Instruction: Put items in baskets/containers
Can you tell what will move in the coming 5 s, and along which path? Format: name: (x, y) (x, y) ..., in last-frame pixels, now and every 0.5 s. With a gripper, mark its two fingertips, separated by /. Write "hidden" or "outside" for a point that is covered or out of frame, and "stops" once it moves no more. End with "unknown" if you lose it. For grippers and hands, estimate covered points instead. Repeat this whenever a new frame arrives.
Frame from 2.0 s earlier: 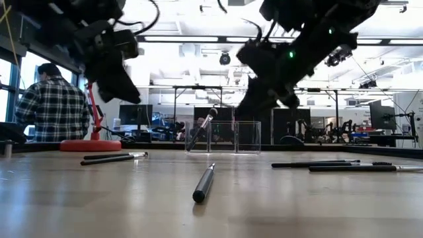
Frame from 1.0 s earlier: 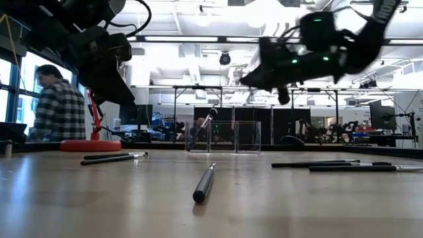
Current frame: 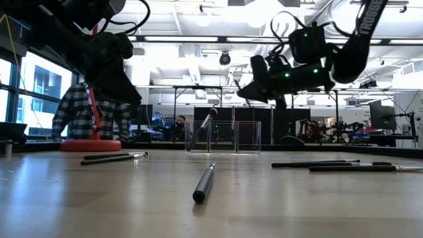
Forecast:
slim black makeup brush: (243, 94) (240, 100) (243, 105) (244, 108) (250, 141) (251, 150) (251, 151) (251, 151) (251, 151) (251, 151) (260, 151)
robot's right gripper: (237, 93)/(237, 93) (236, 102)/(236, 103) (238, 109)/(239, 109) (239, 111)/(240, 112) (238, 110)/(240, 112) (234, 85)/(236, 87) (226, 100)/(226, 100) (244, 104)/(244, 104) (249, 140)/(249, 140) (254, 151)/(254, 151) (271, 152)/(271, 152)

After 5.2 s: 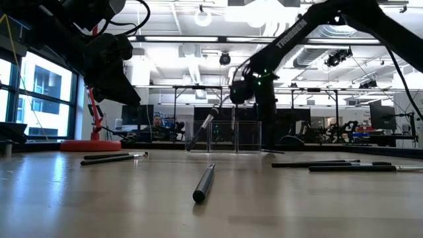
slim black makeup brush: (265, 151) (266, 151) (266, 151) (266, 151) (266, 151) (266, 151) (268, 151) (274, 151) stops
robot's right gripper: (271, 149)/(272, 149) (265, 137)/(266, 137) (263, 137)/(265, 137) (262, 139)/(269, 139) (264, 149)/(270, 148) (266, 153)/(267, 153) (269, 151)/(269, 151) (273, 150)/(273, 150) (271, 142)/(271, 142) (275, 118)/(275, 118) (284, 120)/(286, 121)

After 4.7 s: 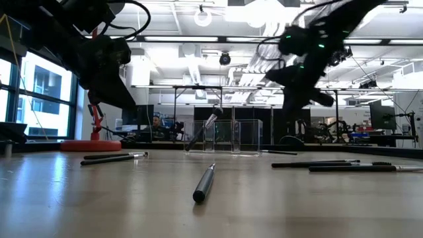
slim black makeup brush: (275, 152) (275, 152) (275, 152) (277, 152) (280, 149) (284, 145) (283, 150) (280, 161) stops
robot's left gripper: (134, 109)/(134, 105) (139, 105)/(141, 100) (143, 101)/(145, 96) (142, 101)/(145, 96) (142, 102)/(144, 96) (142, 102)/(145, 96) (155, 96)/(158, 89) (156, 94)/(159, 87) (186, 99)/(187, 95) (234, 125)/(236, 123) (234, 154)/(235, 156)
robot's right gripper: (282, 118)/(282, 118) (291, 130)/(296, 132) (283, 148)/(288, 148) (295, 166)/(295, 166) (326, 162)/(326, 162) (340, 150)/(340, 150) (286, 136)/(286, 136) (276, 127)/(276, 127) (280, 128)/(280, 128) (295, 133)/(295, 133) (298, 136)/(298, 136)

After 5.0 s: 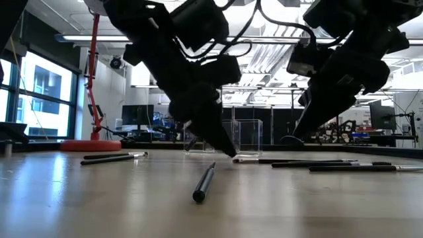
slim black makeup brush: (280, 161) (280, 161) (280, 161) (280, 161) (278, 161) (269, 159) (266, 159) (268, 158) (269, 157) (272, 155) (274, 153)
robot's left gripper: (234, 154)/(235, 156) (235, 160)/(236, 162) (235, 161)/(236, 163) (233, 177)/(234, 179) (227, 182)/(227, 182) (226, 159)/(226, 159) (220, 160)/(220, 160) (224, 156)/(224, 156) (225, 153)/(225, 153) (233, 147)/(233, 147) (233, 147)/(233, 147)
robot's right gripper: (298, 136)/(298, 136) (297, 136)/(297, 136) (298, 136)/(298, 136) (298, 137)/(298, 137) (293, 132)/(293, 132) (290, 129)/(288, 130) (302, 145)/(296, 144) (302, 134)/(295, 132) (276, 148)/(270, 143) (283, 164)/(276, 157) (284, 164)/(282, 162)

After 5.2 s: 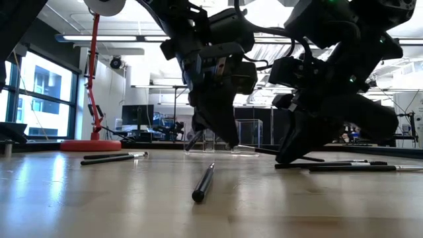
slim black makeup brush: (275, 153) (276, 150) (274, 133) (261, 107) (239, 93) (247, 91) (245, 97) (246, 106) (248, 107) (244, 99) (239, 92)
robot's left gripper: (234, 146)/(234, 146) (237, 144)/(240, 137) (208, 94)/(208, 88) (159, 94)/(159, 85) (160, 91)/(160, 82) (163, 95)/(165, 88) stops
robot's right gripper: (285, 164)/(283, 163) (286, 165)/(286, 165) (276, 139)/(276, 138) (263, 119)/(264, 119) (229, 91)/(230, 91) (240, 89)/(240, 90) (241, 101)/(242, 101) (241, 111)/(241, 112) (244, 111)/(245, 111) (239, 101)/(240, 102) (236, 95)/(236, 96)

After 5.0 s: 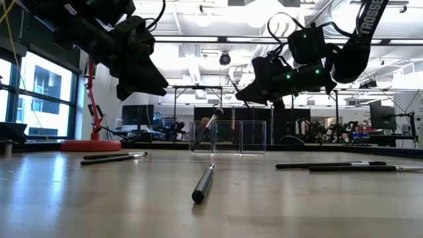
slim black makeup brush: (239, 92) (237, 92) (246, 111) (255, 130) stops
robot's left gripper: (166, 94)/(168, 86) (166, 94)/(168, 86) (165, 94)/(167, 86) (165, 94)/(167, 87) (165, 94)/(167, 87) (170, 85)/(171, 71) (169, 76)/(173, 60) (176, 66)/(185, 55) (146, 101)/(159, 93) (106, 133)/(121, 132) (108, 151)/(120, 149)
robot's right gripper: (236, 95)/(236, 96) (231, 91)/(231, 91) (239, 104)/(239, 104) (241, 109)/(243, 111) (239, 76)/(240, 77) (260, 65)/(260, 65) (307, 84)/(307, 84) (352, 116)/(352, 116) (359, 114)/(359, 114) (328, 96)/(328, 96) (320, 93)/(320, 93)

